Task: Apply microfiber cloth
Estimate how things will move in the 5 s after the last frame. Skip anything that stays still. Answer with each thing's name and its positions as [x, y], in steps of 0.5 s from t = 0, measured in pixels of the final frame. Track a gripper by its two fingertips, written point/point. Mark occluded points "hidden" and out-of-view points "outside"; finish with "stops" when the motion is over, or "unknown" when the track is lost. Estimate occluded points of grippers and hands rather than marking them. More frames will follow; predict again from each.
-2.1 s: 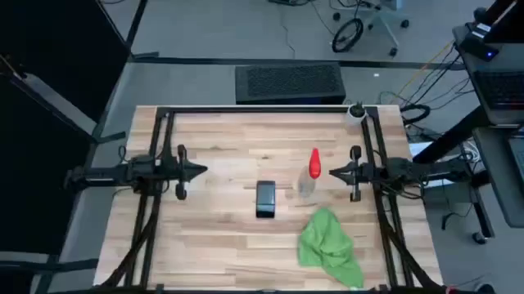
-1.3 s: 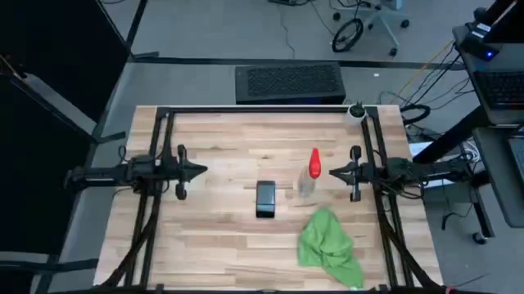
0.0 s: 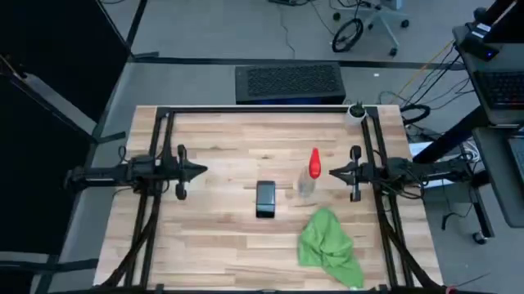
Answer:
left gripper: [207, 167]/[207, 170] [207, 167]/[207, 170] [207, 167]/[207, 170] [207, 167]/[207, 170] [207, 168]/[207, 170] [209, 170]/[209, 172] [214, 174]/[214, 175] [219, 177]/[219, 179] [230, 183]/[230, 185] [245, 190]/[245, 193] [253, 192]/[253, 194]
right gripper: [329, 171]/[329, 173] [332, 169]/[332, 171] [348, 155]/[348, 158] [292, 179]/[292, 181] [272, 189]/[270, 197] [274, 187]/[266, 206] [275, 186]/[265, 207] stops

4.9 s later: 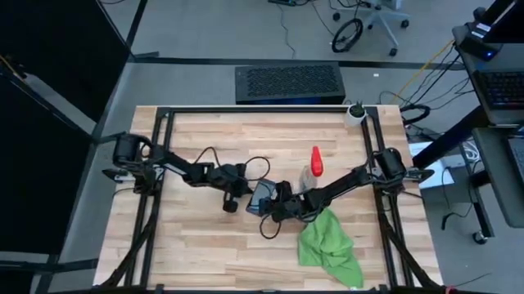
smartphone with pink edge: [261, 198] [263, 200] [261, 198] [258, 196] [257, 189] [257, 170] [253, 153] [250, 156] [246, 154] [246, 151] [244, 146]
left gripper: [253, 191]/[252, 193] [255, 196]/[254, 198] [254, 192]/[253, 194] [253, 188]/[252, 190] [242, 179]/[242, 180] [233, 160]/[232, 167] [238, 146]/[238, 162] [240, 138]/[239, 155] [245, 137]/[244, 154] [246, 141]/[246, 147] [245, 137]/[245, 141]
right gripper: [273, 189]/[262, 207] [273, 190]/[261, 207] [269, 193]/[260, 204] [266, 195]/[260, 201] [264, 190]/[259, 194] [263, 171]/[259, 174] [258, 153]/[254, 157] [254, 156]/[251, 160] [251, 153]/[248, 158] [251, 151]/[248, 155] [288, 143]/[282, 155]

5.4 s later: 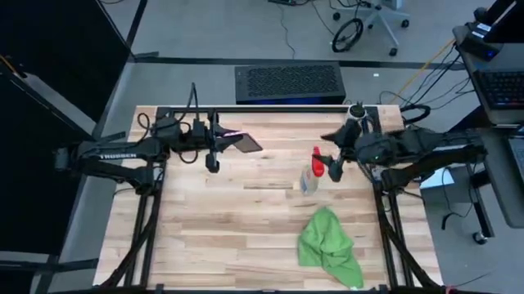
smartphone with pink edge: [243, 142] [243, 142] [243, 142] [243, 142] [243, 143] [243, 140] [242, 140] [243, 141] [247, 142] [260, 150] [283, 163]
left gripper: [243, 132]/[243, 137] [243, 132]/[243, 137] [243, 132]/[243, 137] [243, 133]/[243, 137] [243, 133]/[243, 138] [243, 131]/[243, 135] [243, 130]/[243, 135] [244, 131]/[244, 136] [248, 132]/[248, 137] [262, 142]/[262, 147] [289, 154]/[289, 159]
right gripper: [320, 137]/[312, 155] [327, 141]/[317, 159] [334, 145]/[322, 163] [336, 149]/[326, 169] [334, 154]/[328, 175] [328, 153]/[324, 175] [317, 150]/[317, 173] [311, 150]/[311, 174] [309, 148]/[309, 171] [314, 149]/[312, 171] [316, 150]/[313, 171]

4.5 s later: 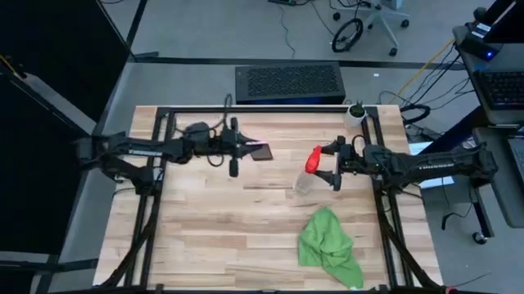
smartphone with pink edge: [260, 150] [283, 163] [288, 171] [292, 173] [293, 174] [293, 174] [289, 162] [288, 141] [289, 159] [295, 171] [296, 178]
left gripper: [262, 142]/[262, 147] [289, 154]/[289, 159] [295, 163]/[294, 167] [298, 165]/[298, 169] [299, 166]/[299, 170] [300, 166]/[299, 170] [296, 153]/[295, 158] [294, 132]/[294, 137] [298, 151]/[297, 156] [303, 165]/[301, 169] [303, 173]/[302, 177]

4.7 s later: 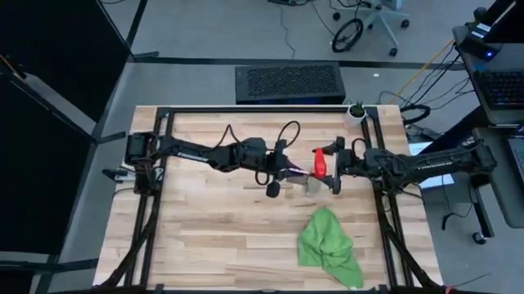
left gripper: [305, 171]/[303, 175] [303, 174]/[301, 178] [300, 178]/[299, 182] [305, 177]/[303, 181] [311, 181]/[310, 185] [311, 182]/[309, 186] [308, 180]/[306, 185] [309, 180]/[307, 185] [309, 180]/[308, 185] [308, 177]/[307, 181] [307, 171]/[307, 175]
right gripper: [312, 151]/[310, 174] [312, 151]/[311, 174] [313, 152]/[311, 174] [313, 152]/[311, 175] [313, 152]/[311, 175] [314, 152]/[311, 175] [316, 154]/[311, 176] [322, 158]/[314, 182] [326, 164]/[318, 184] [326, 168]/[314, 189] [325, 168]/[315, 188]

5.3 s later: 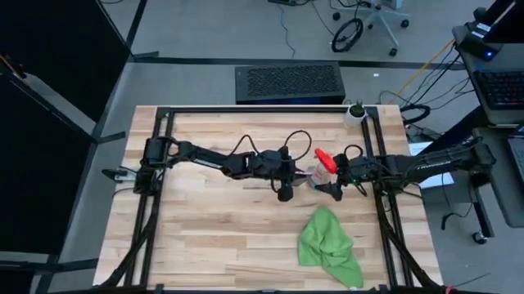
smartphone with pink edge: [300, 178] [300, 177] [300, 177] [296, 180] [286, 165] [285, 163] [285, 161] [285, 157] [285, 157] [288, 139] [305, 127]
left gripper: [308, 172]/[307, 176] [308, 171]/[307, 175] [308, 171]/[307, 175] [305, 174]/[304, 178] [294, 158]/[293, 163] [293, 155]/[293, 160] [292, 153]/[292, 157] [292, 149]/[292, 153] [292, 149]/[292, 153] [295, 130]/[296, 134] [310, 118]/[311, 122]
right gripper: [324, 168]/[314, 187] [327, 172]/[317, 190] [325, 178]/[316, 193] [326, 180]/[319, 194] [335, 148]/[330, 170] [335, 148]/[331, 171] [335, 148]/[333, 173] [330, 147]/[329, 172] [325, 150]/[322, 175] [321, 151]/[318, 176] [320, 151]/[317, 176]

